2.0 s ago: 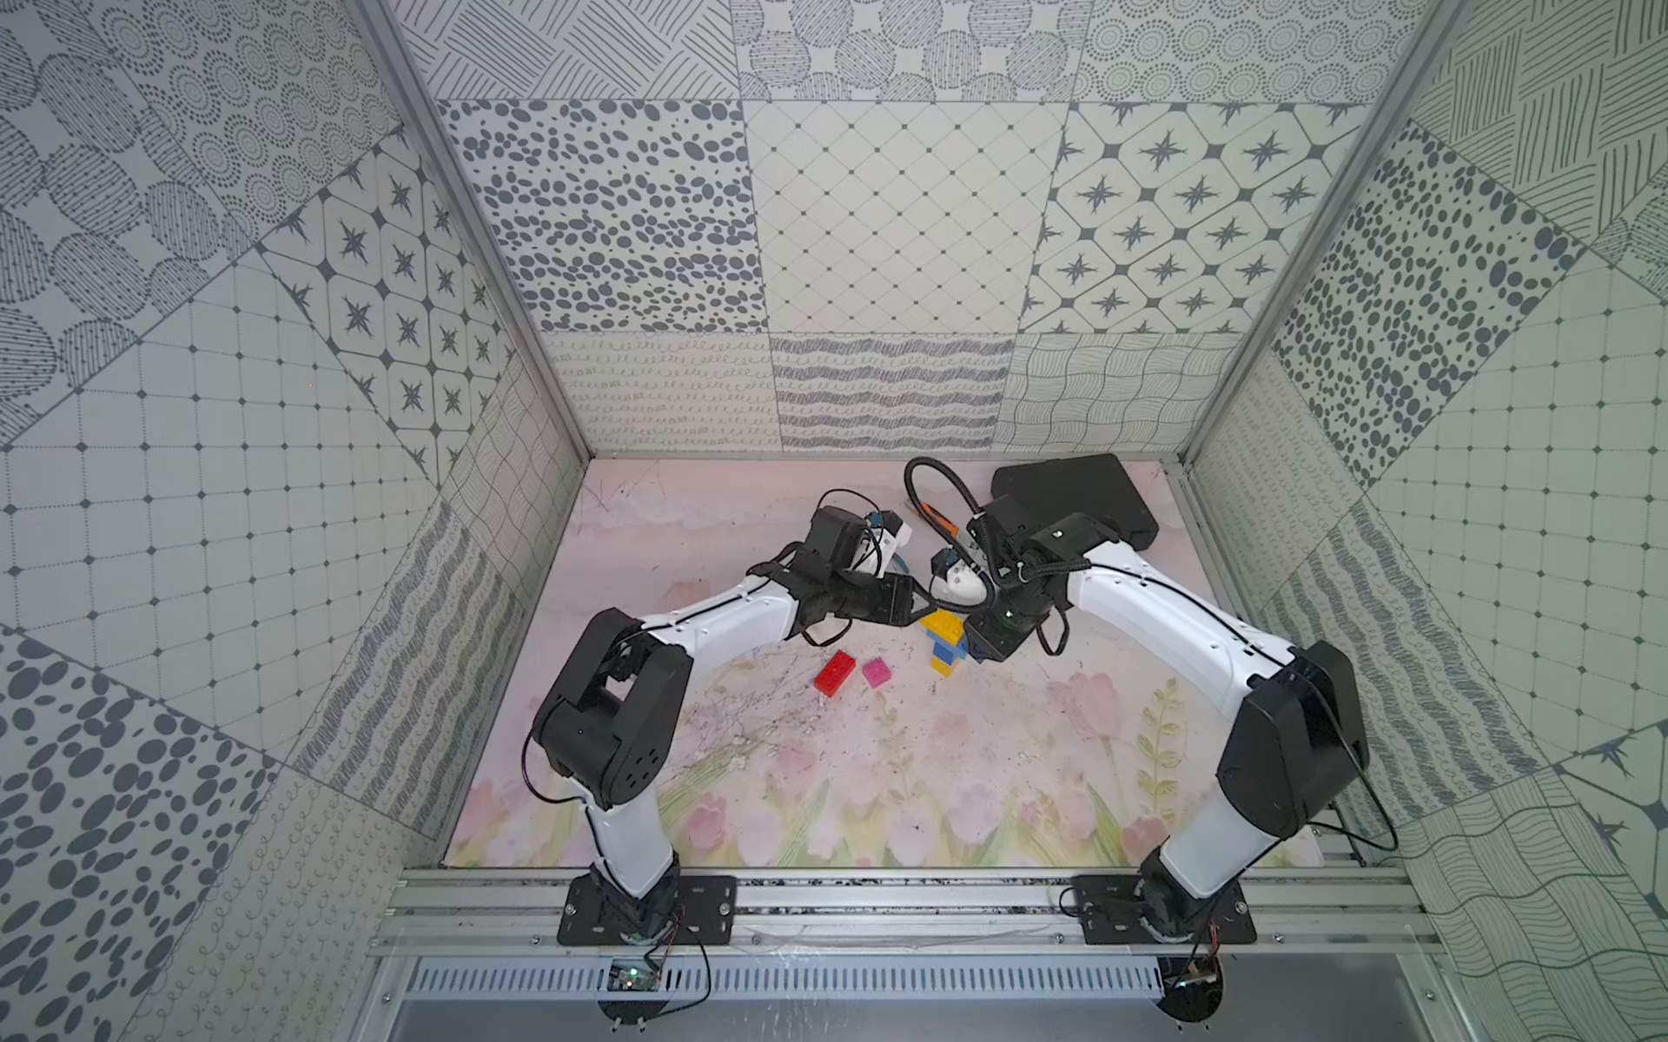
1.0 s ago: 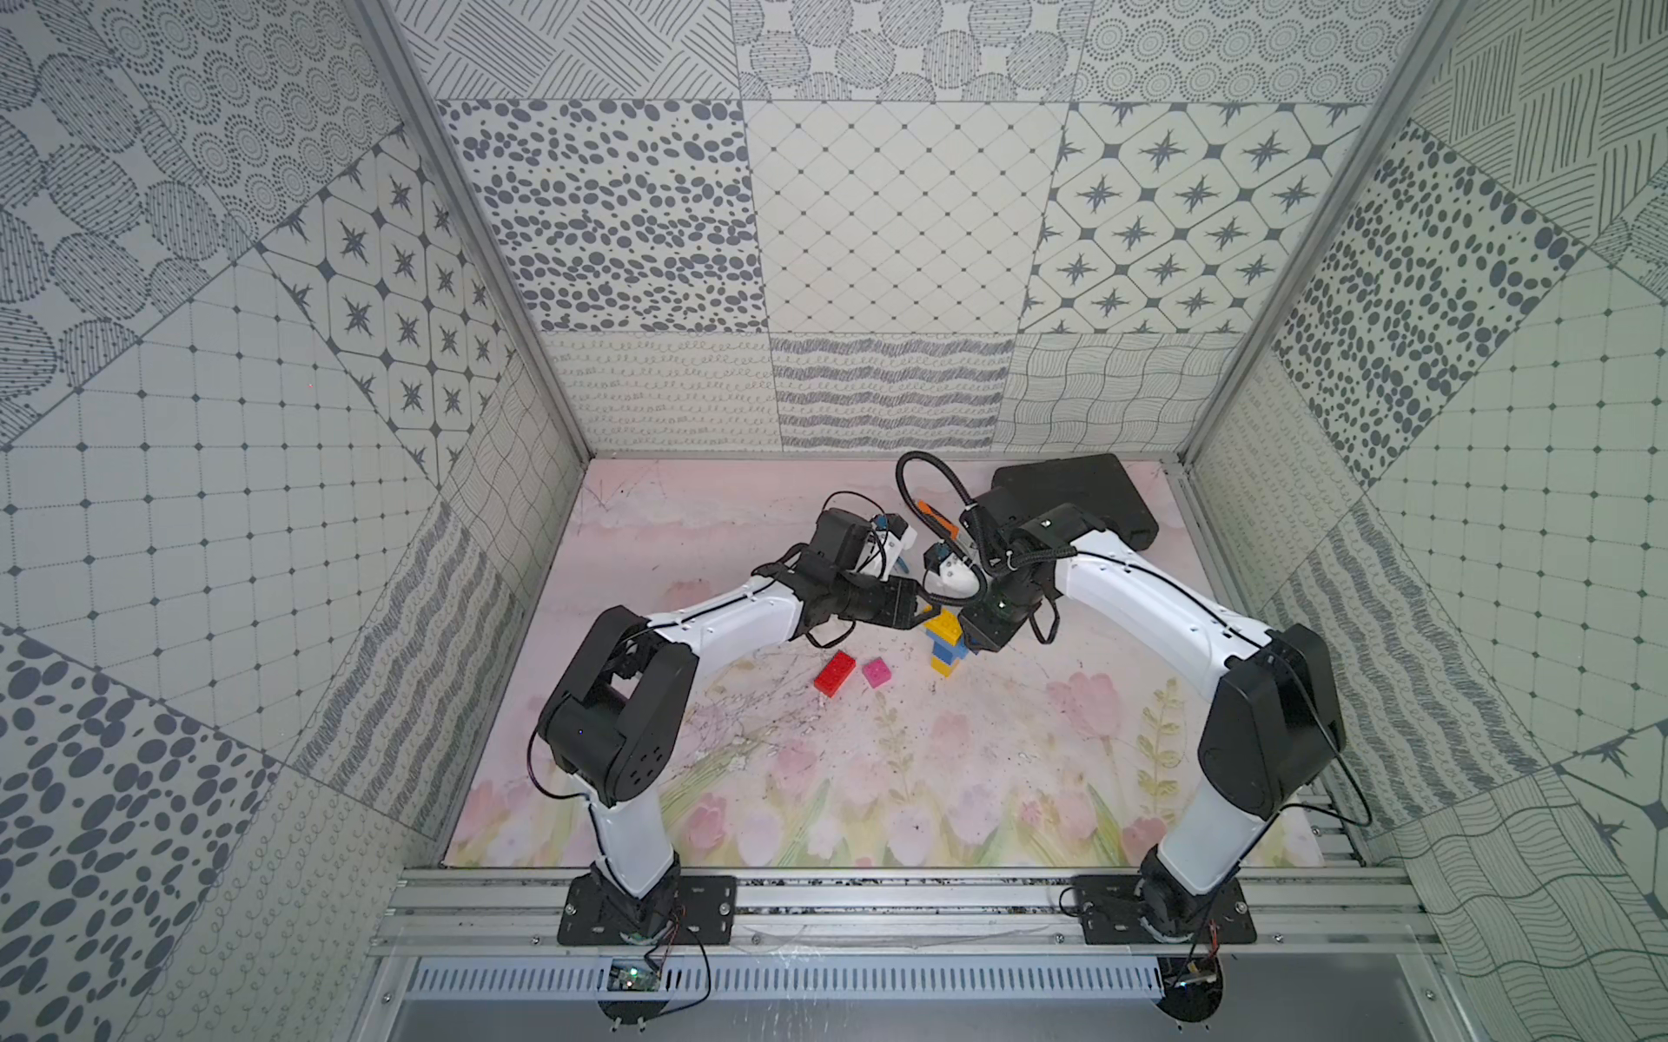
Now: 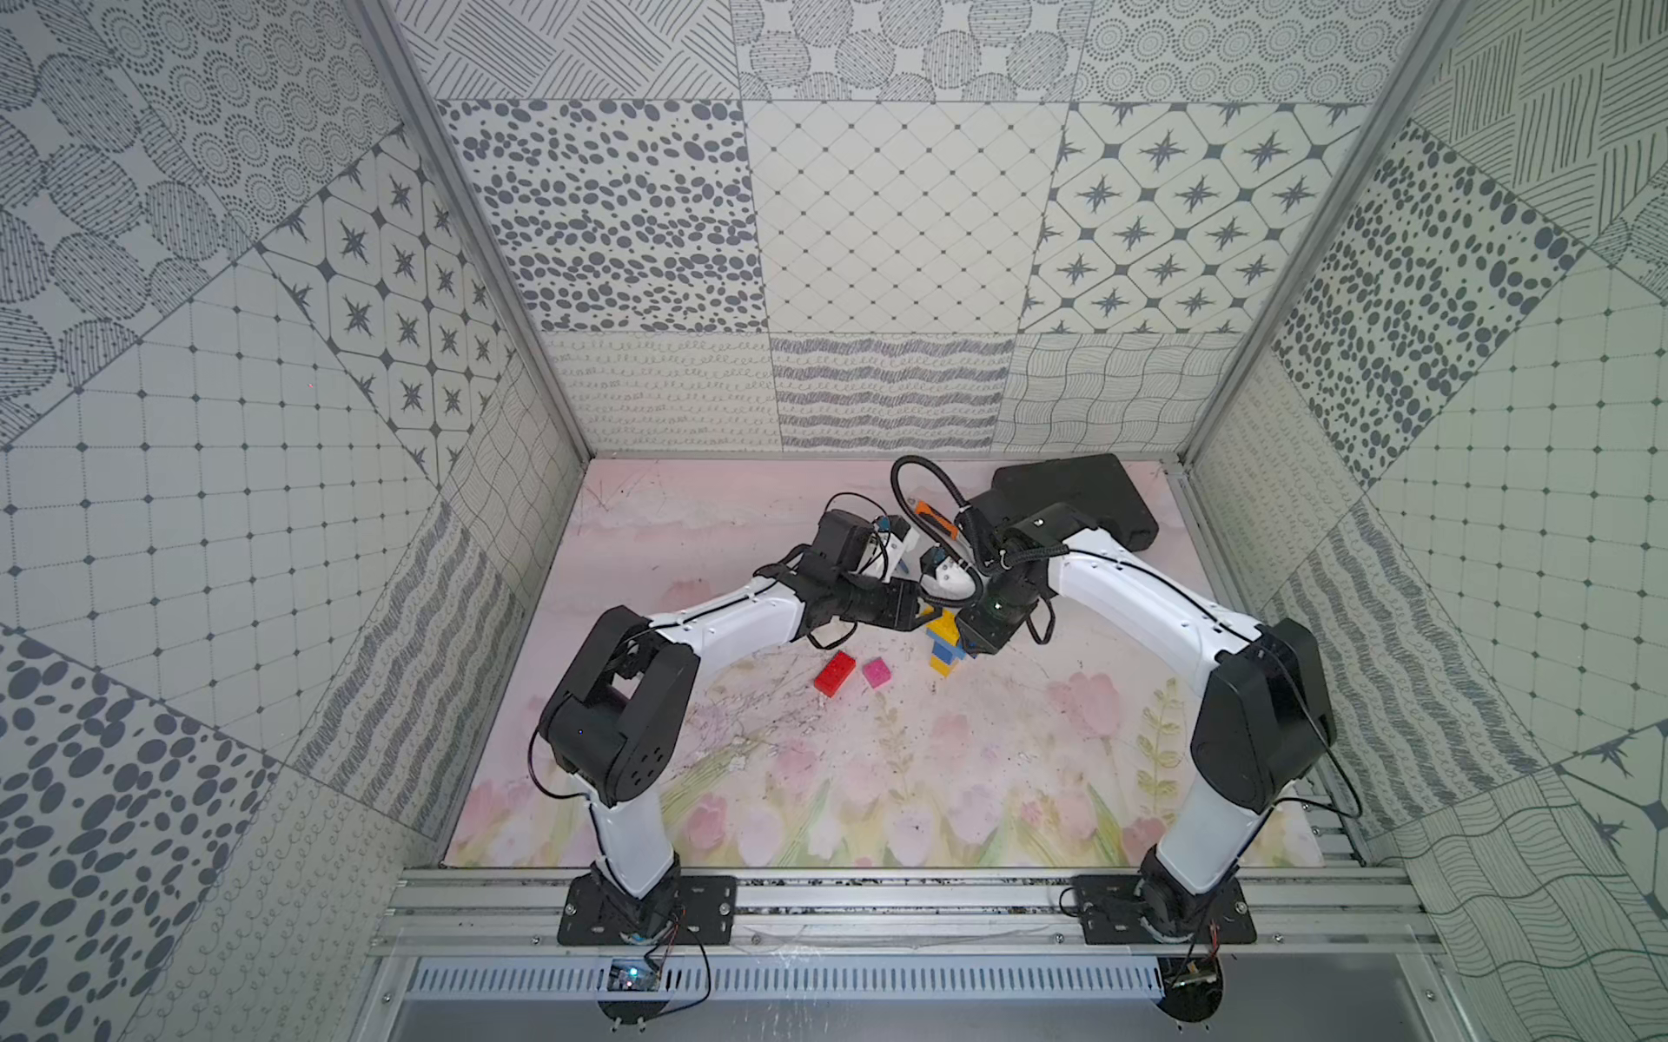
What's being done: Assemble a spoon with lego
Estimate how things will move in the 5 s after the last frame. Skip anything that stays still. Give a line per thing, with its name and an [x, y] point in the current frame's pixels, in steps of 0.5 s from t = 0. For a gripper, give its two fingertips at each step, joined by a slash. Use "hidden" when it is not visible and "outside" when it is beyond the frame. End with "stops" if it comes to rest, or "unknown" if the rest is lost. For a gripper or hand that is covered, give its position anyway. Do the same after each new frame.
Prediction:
robot's right gripper: [966, 651]/[978, 636] [965, 652]/[977, 637] [964, 649]/[977, 634] [966, 650]/[980, 635] [967, 650]/[980, 635] [964, 648]/[978, 632] [947, 636]/[966, 617] [947, 620]/[967, 603] [951, 612]/[954, 610] stops

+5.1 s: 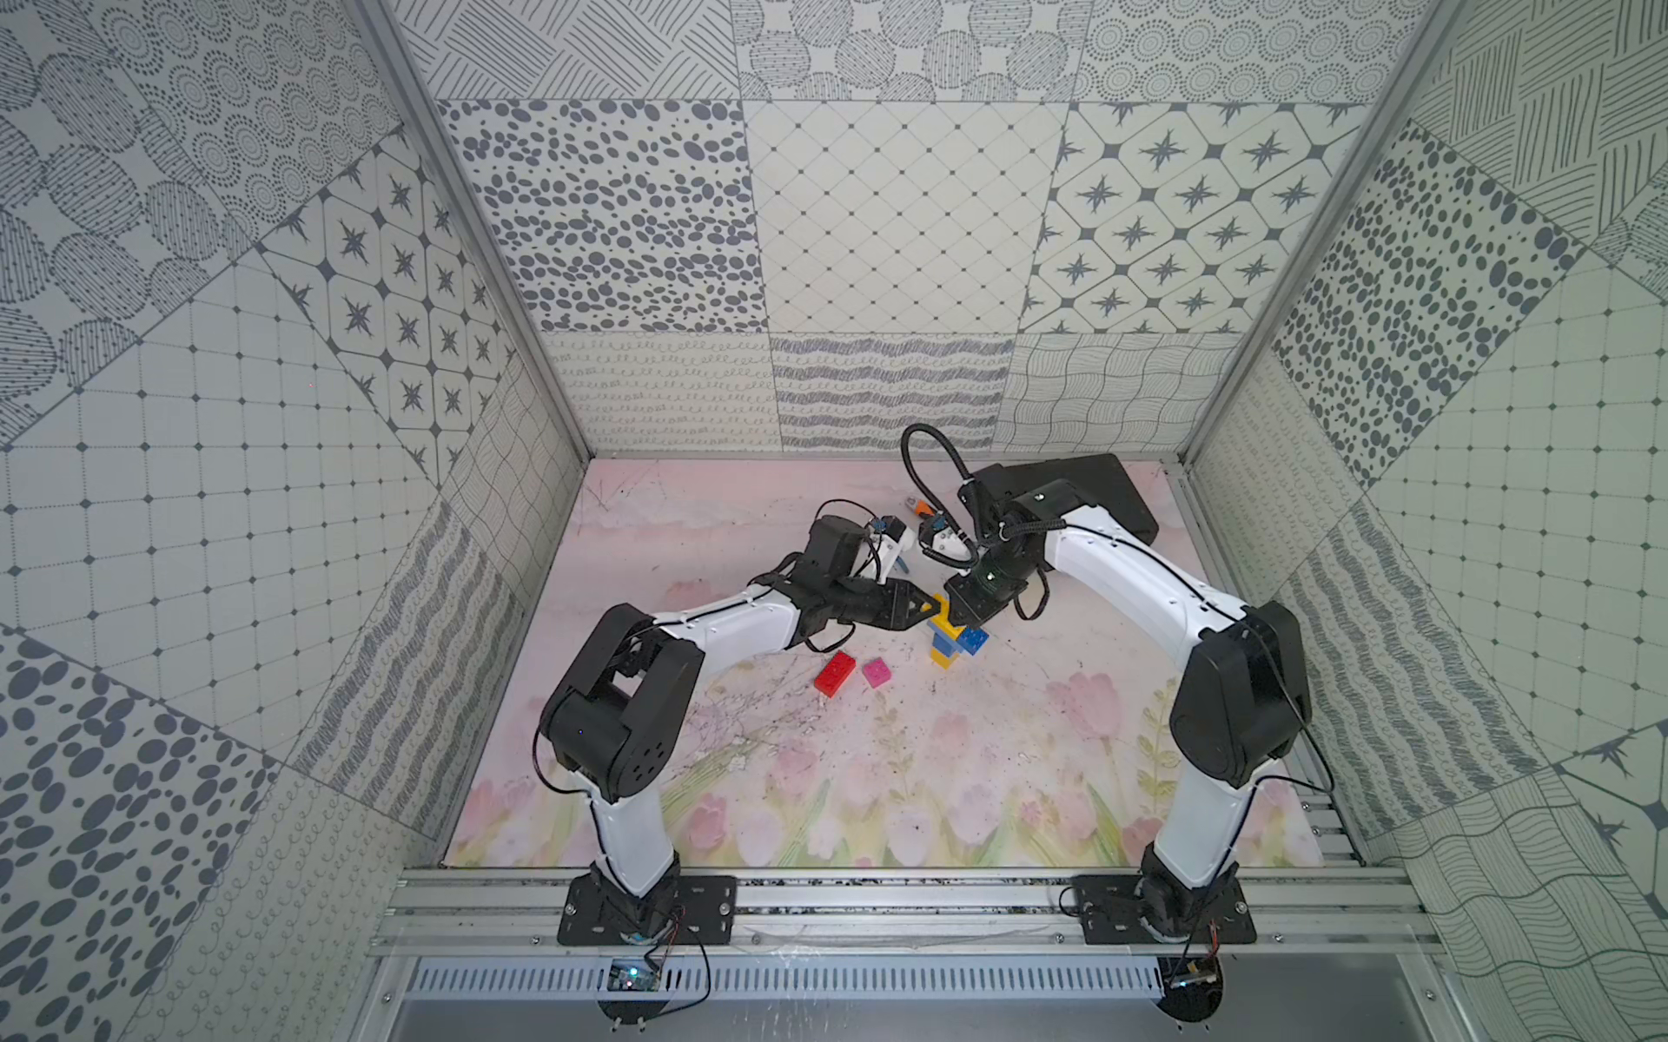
robot's left gripper: [927, 611]/[939, 613] [925, 614]/[938, 617] [894, 615]/[936, 621] [860, 592]/[910, 596] [841, 592]/[893, 593] [813, 605]/[865, 602] [789, 657]/[844, 658] [805, 666]/[847, 677] [809, 672]/[843, 686] [816, 673]/[842, 684] [824, 667]/[844, 676]
robot's right gripper: [951, 623]/[954, 622] [950, 625]/[952, 624] [947, 627]/[949, 626] [944, 625]/[952, 620] [939, 611]/[952, 602] [925, 601]/[960, 577] [907, 630]/[961, 606] [963, 627]/[1016, 617] stops

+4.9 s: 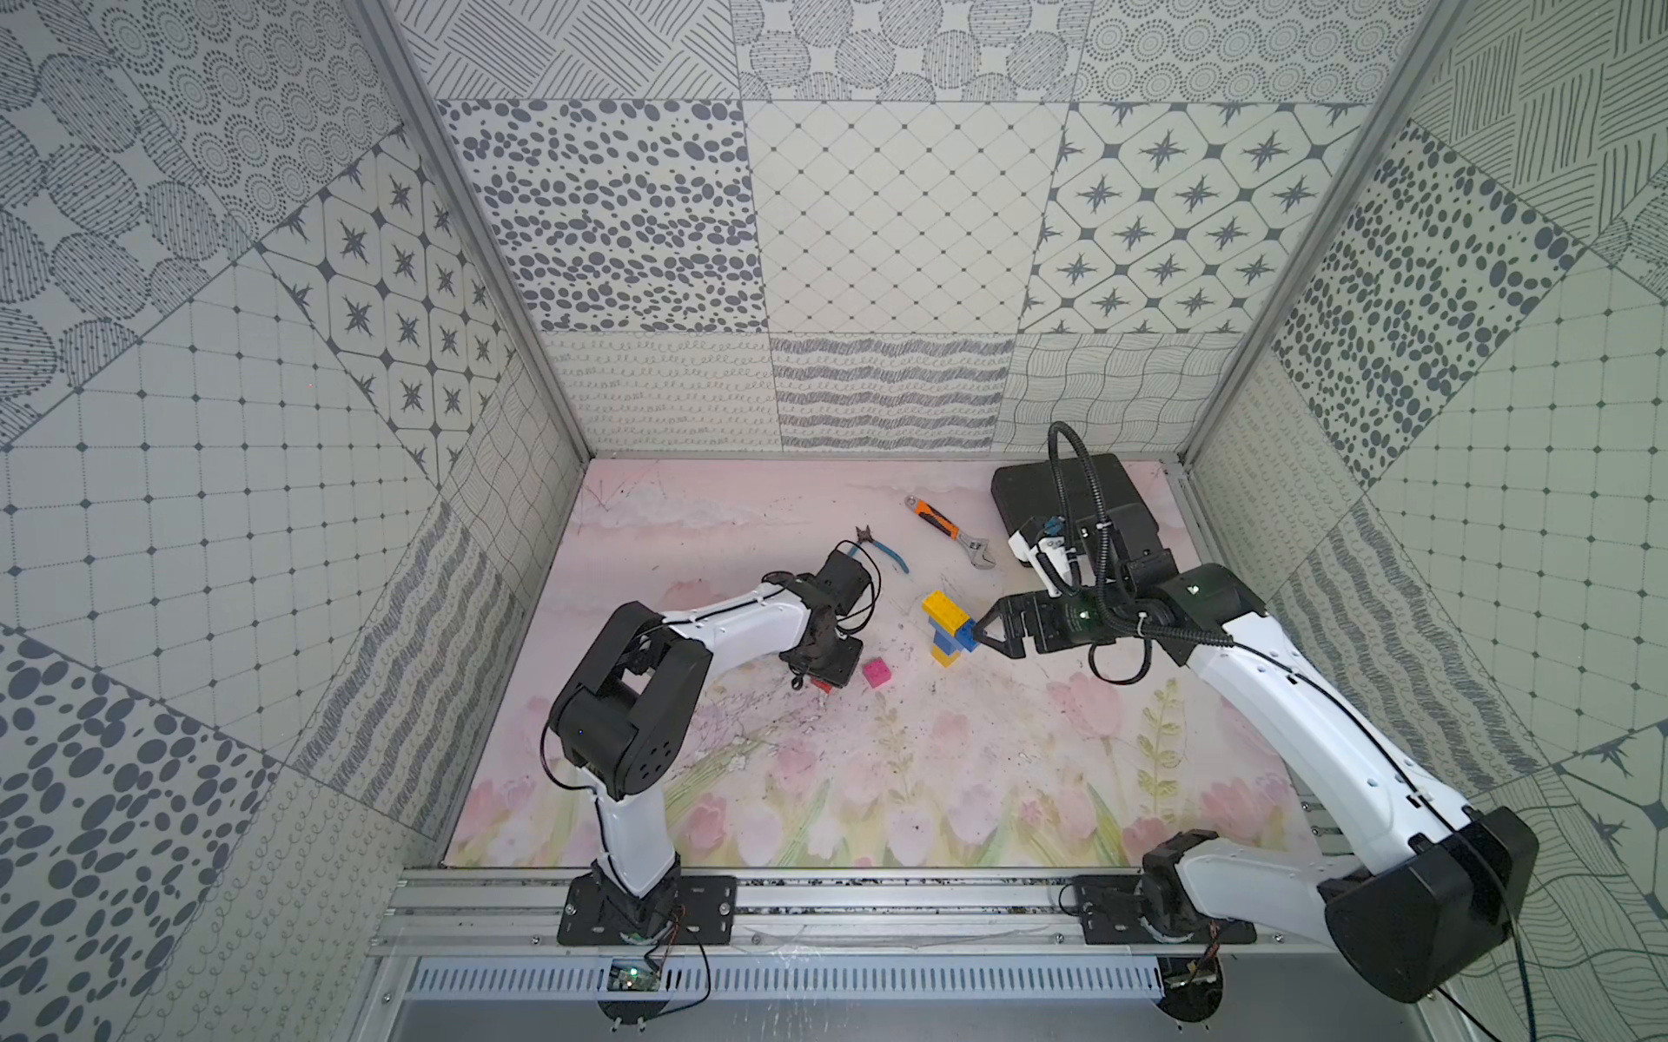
red lego brick: [834, 672] [834, 669] [888, 604] [936, 577] [963, 604] [964, 621] [960, 622] [958, 619] [957, 618] [956, 617] [945, 632]
robot's left gripper: [823, 667]/[845, 676] [826, 664]/[844, 671] [866, 590]/[882, 604] [929, 580]/[937, 602] [960, 600]/[957, 623] [967, 611]/[958, 631] [960, 615]/[949, 633] [961, 608]/[950, 626] [960, 608]/[949, 626] [967, 595]/[947, 630] [974, 573]/[947, 626]
robot's right gripper: [974, 632]/[1024, 624] [975, 633]/[1024, 623] [992, 623]/[1038, 626] [997, 633]/[1038, 646] [1002, 638]/[1043, 655] [999, 643]/[1039, 662] stops

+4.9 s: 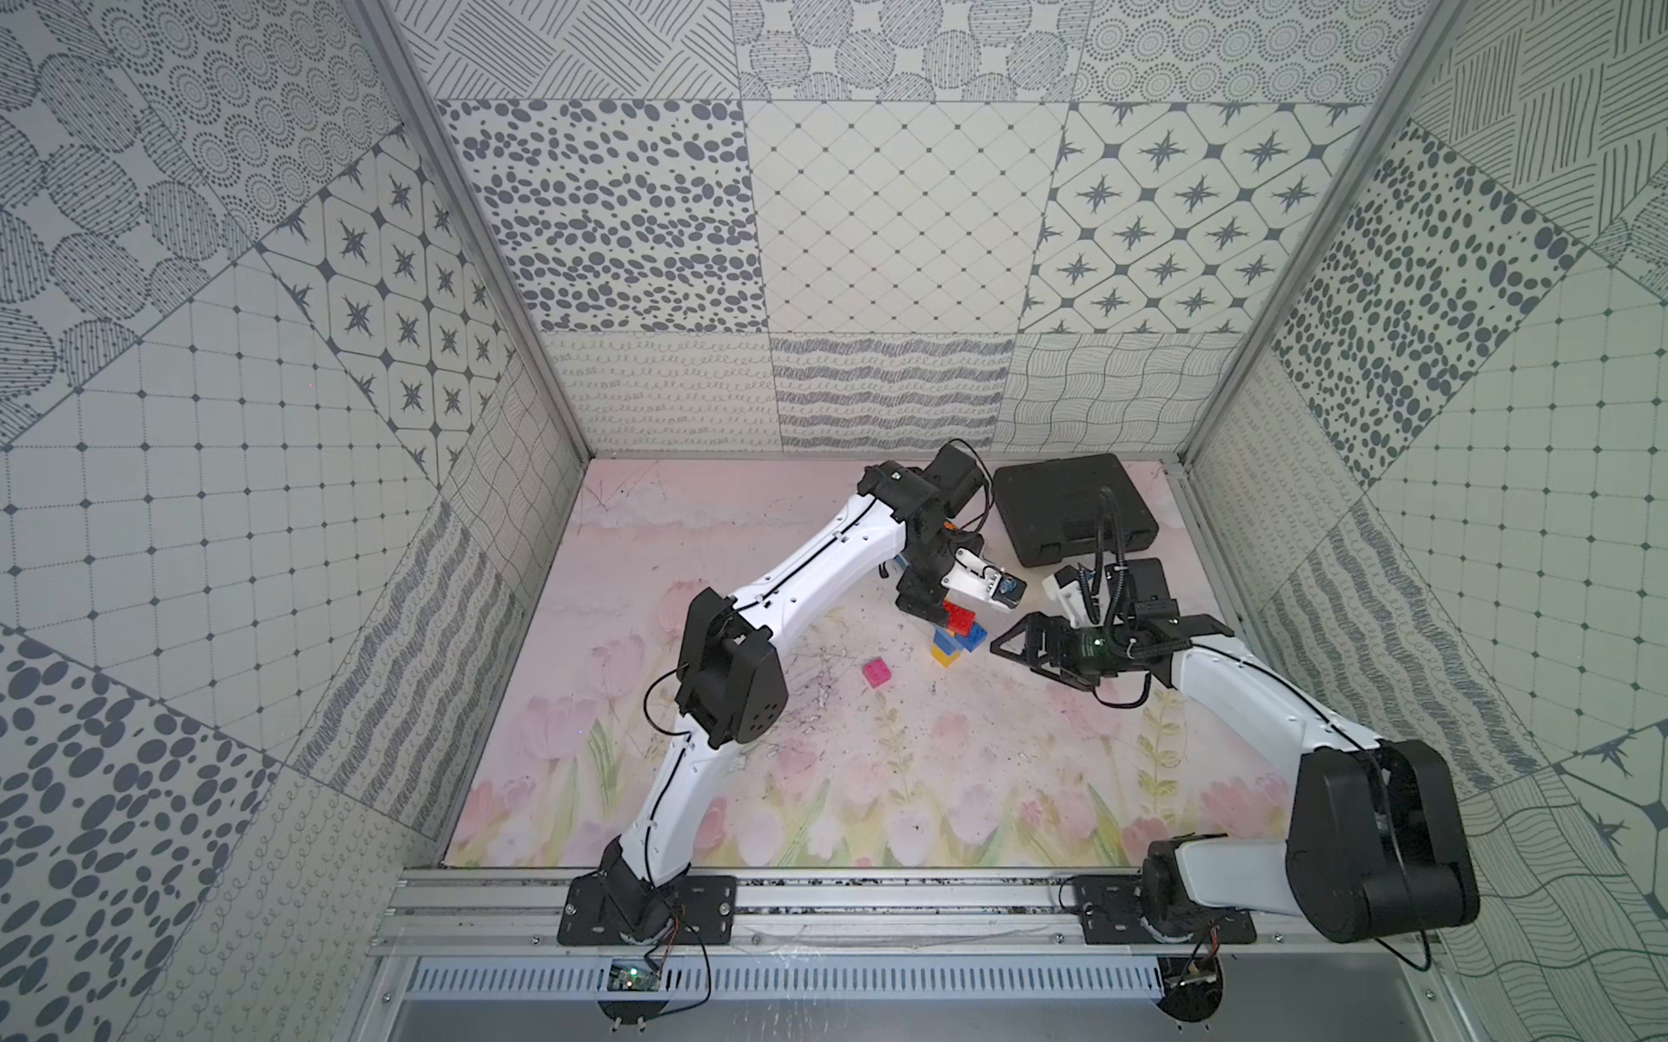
red lego brick: [956, 617] [871, 724] [826, 781] [826, 781] [826, 781] [828, 779] [844, 754] [881, 675] [903, 635] stops
robot's left gripper: [974, 576]/[948, 626] [969, 557]/[948, 620] [829, 523]/[874, 576] [776, 708]/[821, 714] [796, 778]/[842, 784] [809, 774]/[842, 779] [835, 752]/[855, 756] [878, 657]/[897, 657] [897, 623]/[911, 621] stops
robot's right gripper: [993, 647]/[1030, 667] [995, 644]/[1033, 663] [946, 714]/[987, 710] [896, 753]/[948, 746] [950, 713]/[1001, 720] [956, 722]/[1005, 728] [954, 719]/[999, 727] [928, 699]/[940, 704] [929, 670]/[923, 666] [927, 632]/[915, 628] [923, 630]/[913, 627]

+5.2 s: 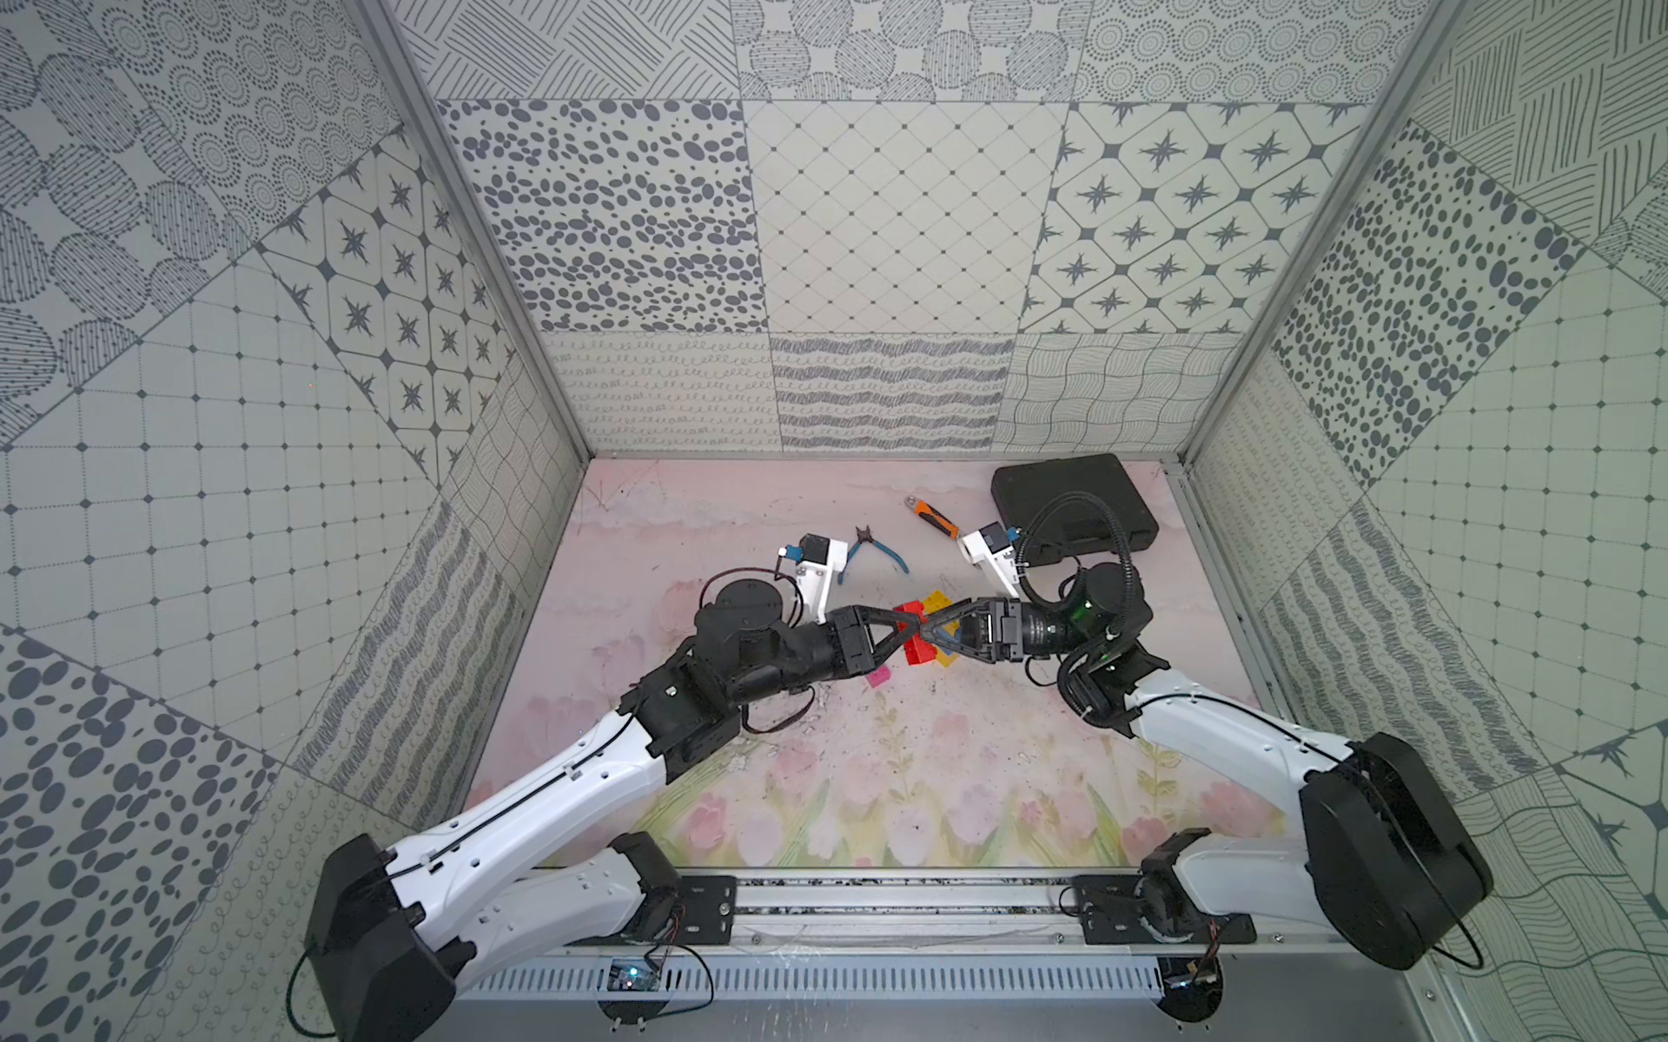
red lego brick: [915, 633] [915, 633] [916, 631] [916, 626] [912, 625] [905, 631] [898, 637] [909, 682] [925, 753] stops
robot's left gripper: [906, 624]/[917, 621] [907, 625]/[918, 622] [908, 622]/[919, 619] [909, 619]/[921, 616] [888, 618]/[918, 610] [886, 613]/[916, 603] [843, 608]/[878, 593] [797, 602]/[841, 591] [773, 627]/[823, 621] [761, 648]/[813, 643] [757, 654]/[809, 650]
robot's right gripper: [921, 629]/[912, 627] [920, 630]/[912, 629] [918, 629]/[910, 630] [919, 627]/[911, 628] [917, 620]/[911, 622] [906, 632]/[902, 634] [899, 637]/[900, 640] [913, 654]/[922, 655] [918, 754]/[936, 747] stops

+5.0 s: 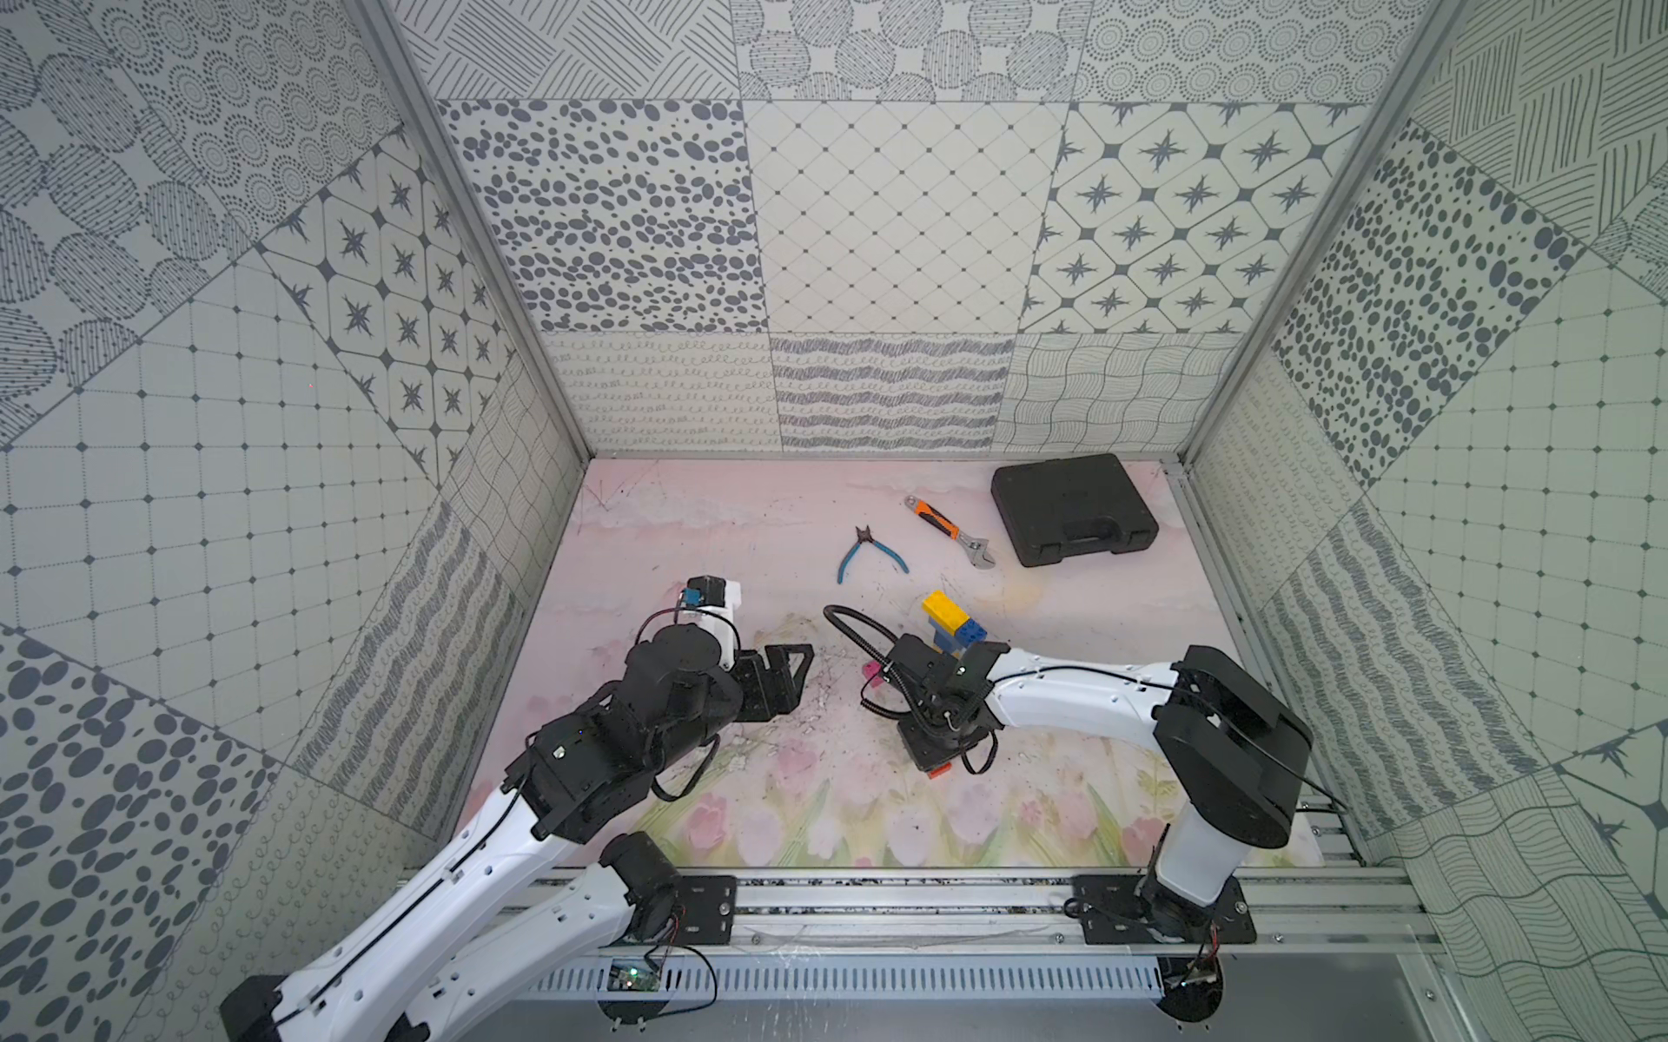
red lego brick: [930, 753] [926, 670] [942, 627] stops
robot's left gripper: [757, 654]/[809, 650] [760, 654]/[813, 645] [774, 661]/[820, 642] [783, 659]/[827, 642] stops
robot's right gripper: [916, 757]/[936, 746] [911, 695]/[930, 684] [931, 627]/[947, 613] stops

